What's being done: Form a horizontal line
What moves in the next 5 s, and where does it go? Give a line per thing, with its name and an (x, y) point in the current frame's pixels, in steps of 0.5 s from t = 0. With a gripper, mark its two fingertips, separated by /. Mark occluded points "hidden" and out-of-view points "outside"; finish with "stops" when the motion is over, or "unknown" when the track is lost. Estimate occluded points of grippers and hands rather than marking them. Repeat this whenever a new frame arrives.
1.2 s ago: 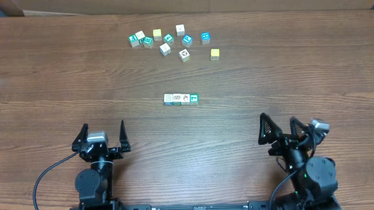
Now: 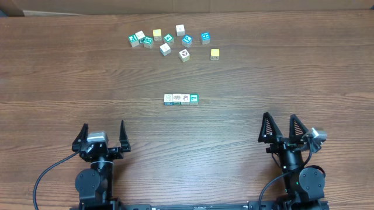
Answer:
robot's right gripper: (267, 114)/(291, 115) (265, 115)/(290, 117) (265, 115)/(289, 117) (265, 116)/(290, 117) (260, 119)/(292, 115) (258, 121)/(289, 116) (258, 121)/(289, 116) (258, 120)/(290, 116) stops

